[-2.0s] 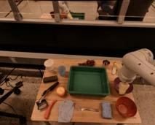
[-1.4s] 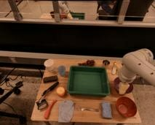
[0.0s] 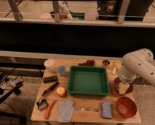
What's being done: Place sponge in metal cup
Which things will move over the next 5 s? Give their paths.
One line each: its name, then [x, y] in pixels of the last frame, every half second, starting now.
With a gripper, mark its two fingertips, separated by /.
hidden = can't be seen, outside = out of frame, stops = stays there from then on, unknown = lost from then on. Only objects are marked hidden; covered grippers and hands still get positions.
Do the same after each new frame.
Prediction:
robot's right gripper: [121, 92]/[116, 74] [121, 92]/[116, 74] [121, 93]/[116, 75] [122, 97]/[117, 78] [121, 106]/[115, 85] [116, 114]/[108, 92] [116, 114]/[108, 92] [114, 121]/[107, 99] [111, 124]/[103, 102] [109, 124]/[101, 103] [108, 123]/[101, 103]

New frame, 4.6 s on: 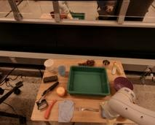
robot's right gripper: [109, 124]/[100, 103] [109, 122]/[101, 102] [109, 120]/[102, 101] [109, 119]/[103, 100] [109, 119]/[104, 100] [111, 119]/[106, 100] [111, 119]/[106, 101] [111, 120]/[106, 101] [110, 120]/[105, 102] [108, 115]/[106, 107] [109, 113]/[107, 106]

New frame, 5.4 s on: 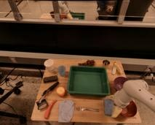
blue sponge: [109, 107] [110, 101] [112, 95] [112, 95] [112, 95] [113, 94] [120, 87] [118, 78] [117, 77] [116, 76] [115, 74]
robot's right gripper: [111, 109]/[109, 102] [112, 103]/[110, 96] [113, 97]/[112, 91] [113, 97]/[112, 92] [113, 95]/[112, 93] [114, 95]/[113, 92] [121, 89]/[121, 87] [119, 79]/[118, 77] [118, 78]/[118, 76] [118, 78]/[118, 76] [116, 75]/[115, 73]

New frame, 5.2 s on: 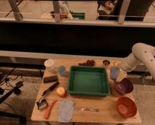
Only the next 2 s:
blue sponge: [115, 73] [111, 70] [109, 67] stops
robot's right gripper: [115, 74]/[115, 72] [112, 72]/[112, 70] [110, 68]/[110, 66] [111, 67]/[111, 65] [111, 67]/[110, 65]

